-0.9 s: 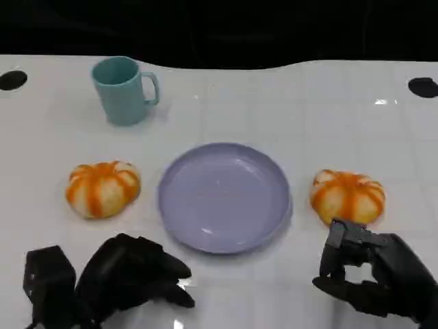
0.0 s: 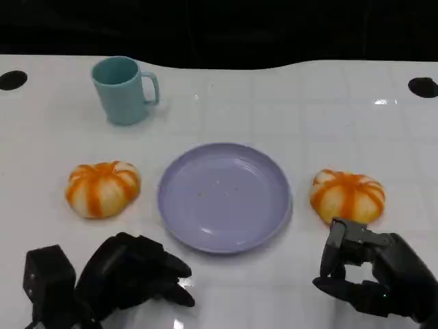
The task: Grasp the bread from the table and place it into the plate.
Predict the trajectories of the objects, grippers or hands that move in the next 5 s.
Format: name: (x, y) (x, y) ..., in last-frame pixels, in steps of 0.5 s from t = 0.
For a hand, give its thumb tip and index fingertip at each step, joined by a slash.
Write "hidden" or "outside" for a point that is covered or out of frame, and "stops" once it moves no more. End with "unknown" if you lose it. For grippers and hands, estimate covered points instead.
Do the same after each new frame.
orange striped bread: (347, 199) (347, 199) (347, 199) (347, 199) (347, 199) (346, 197) (347, 187) (348, 177) (311, 172) (275, 167) (250, 169)
right robot hand: (313, 281)/(322, 277) (321, 265)/(310, 232) (332, 251)/(313, 183) (344, 240)/(325, 164) (342, 235)/(325, 162) (334, 230)/(317, 167) (328, 218)/(313, 172) (322, 206)/(309, 177) (290, 203)/(277, 176) (258, 201)/(244, 175) (236, 204)/(220, 175)

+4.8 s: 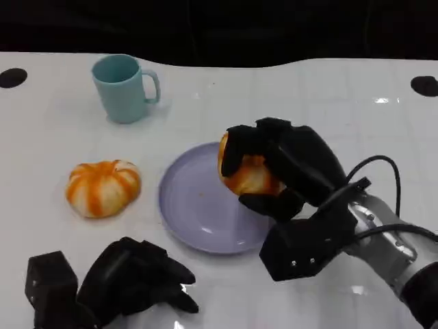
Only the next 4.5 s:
orange striped bread: (253, 164) (244, 176) (235, 188) (212, 175) stops
right robot hand: (239, 199)/(225, 175) (231, 212)/(211, 176) (223, 225)/(197, 177) (242, 225)/(216, 158) (267, 232)/(242, 165) (293, 245)/(277, 212) (313, 282)/(316, 273) (316, 289)/(324, 285) stops

